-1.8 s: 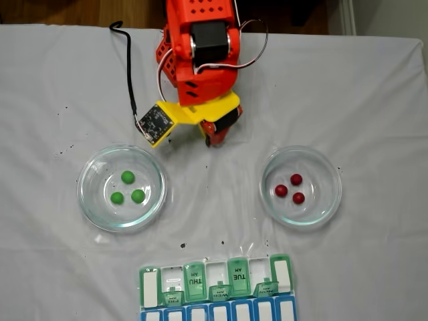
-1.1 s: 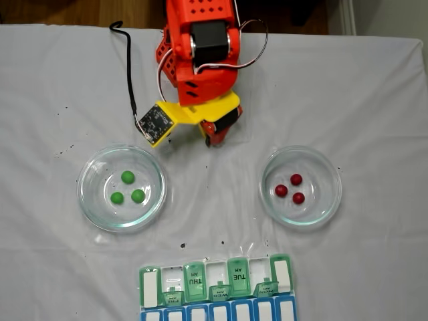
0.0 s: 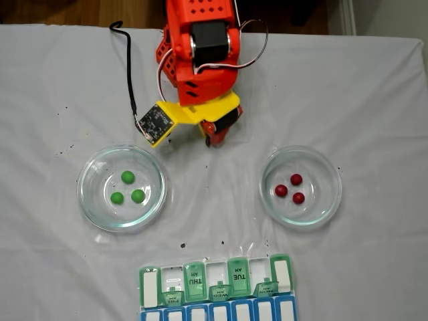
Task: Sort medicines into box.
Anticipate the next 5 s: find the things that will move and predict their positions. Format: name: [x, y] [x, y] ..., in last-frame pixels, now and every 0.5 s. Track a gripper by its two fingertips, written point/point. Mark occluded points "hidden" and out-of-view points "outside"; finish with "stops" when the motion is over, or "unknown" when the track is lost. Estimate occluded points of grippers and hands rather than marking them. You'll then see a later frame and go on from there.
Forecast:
gripper: [204, 139]/[204, 139] [204, 131]/[208, 131] [210, 152]/[210, 152] [249, 171]/[249, 171] [294, 169]/[294, 169] [297, 186]/[297, 186] [312, 180]/[318, 184] [293, 176]/[308, 187] [286, 172]/[302, 185] [283, 163]/[299, 176] [289, 157]/[305, 170]

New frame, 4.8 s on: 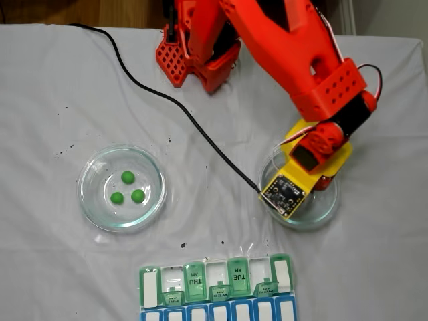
gripper: [286, 159]/[303, 172] [284, 158]/[300, 171] [282, 162]/[299, 176] [283, 167]/[300, 179] [282, 170]/[298, 183] [281, 173]/[299, 188] [279, 173]/[295, 186] [278, 170]/[283, 175] [285, 151]/[290, 155] [289, 162]/[294, 167] [270, 234]/[275, 241]

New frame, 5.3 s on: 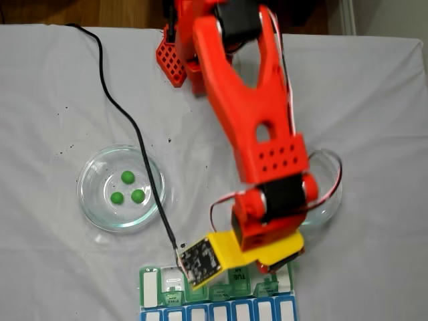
gripper: [257, 255]/[261, 261] [252, 251]/[256, 258] [253, 241]/[256, 248] [257, 259]/[261, 266] [265, 274]/[269, 282] [263, 268]/[267, 275] [263, 278]/[267, 285] [257, 272]/[271, 295] [258, 228]/[258, 228] [287, 181]/[287, 181] [284, 172]/[291, 177]

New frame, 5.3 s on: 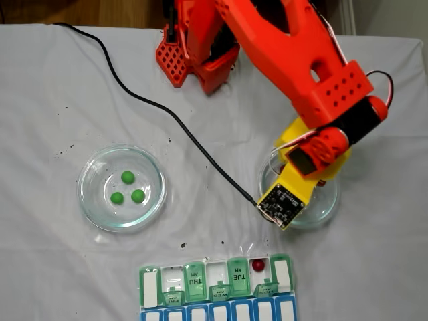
red pill: hidden hidden [280, 182] [275, 173] hidden hidden hidden [276, 199] stops
gripper: [282, 163]/[294, 172] [276, 159]/[291, 170] [270, 151]/[284, 162] [266, 146]/[272, 150] [269, 164]/[274, 169] [255, 216]/[259, 223] [219, 263]/[220, 271] [209, 288]/[211, 296] [211, 261]/[213, 269] [219, 269]/[221, 277] [219, 277]/[225, 296]

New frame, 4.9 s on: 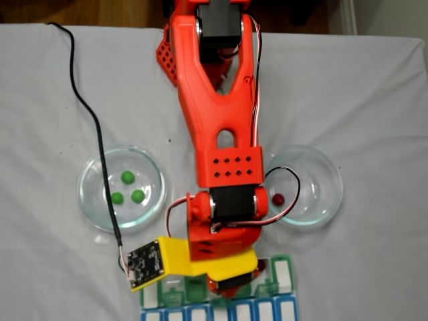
gripper: [220, 281]/[223, 290] [219, 269]/[223, 281] [259, 219]/[259, 219] [276, 184]/[276, 184] [273, 189]/[284, 198] [269, 198]/[286, 214] [263, 201]/[271, 208] [264, 198]/[280, 206] [261, 197]/[268, 200] [255, 205]/[272, 213] [256, 209]/[268, 213]

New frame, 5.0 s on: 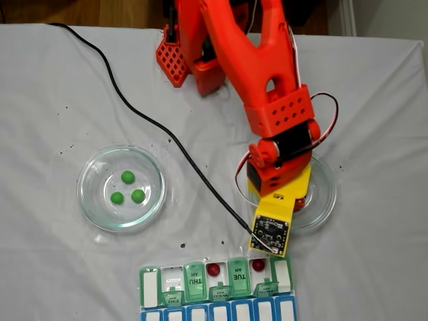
red pill: hidden hidden hidden [218, 234] hidden hidden hidden hidden [173, 275] stops
gripper: [256, 209]/[269, 214] [257, 205]/[264, 207] [267, 188]/[274, 191] [228, 229]/[233, 235] [172, 254]/[174, 261] [169, 265]/[170, 272] [172, 278]/[174, 285] [172, 282]/[175, 295] [163, 271]/[164, 275] [132, 210]/[132, 210] [129, 191]/[130, 193]

